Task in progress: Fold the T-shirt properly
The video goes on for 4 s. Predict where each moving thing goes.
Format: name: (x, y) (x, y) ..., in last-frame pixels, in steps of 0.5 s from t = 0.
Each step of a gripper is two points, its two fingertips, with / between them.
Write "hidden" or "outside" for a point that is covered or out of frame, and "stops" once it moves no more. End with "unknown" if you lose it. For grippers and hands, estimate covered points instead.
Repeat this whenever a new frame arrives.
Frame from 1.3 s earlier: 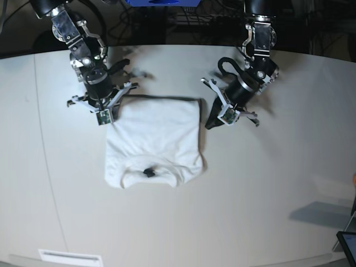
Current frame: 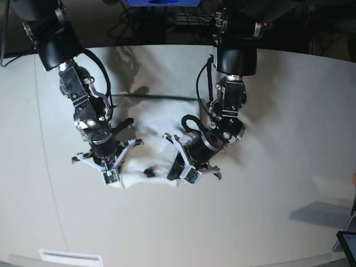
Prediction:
robot's left gripper: (170, 174)/(170, 173) (172, 175)/(172, 175) (179, 174)/(179, 174) (182, 191)/(182, 191) (198, 144)/(198, 144) (205, 63)/(205, 63) (214, 5)/(214, 5) outside (190, 11)/(190, 11)
robot's right gripper: (117, 173)/(116, 173) (110, 169)/(110, 170) (109, 167)/(109, 167) (95, 178)/(94, 178) (90, 118)/(89, 118) (88, 61)/(87, 61) (95, 17)/(95, 17) (111, 12)/(110, 12) (110, 27)/(110, 27)

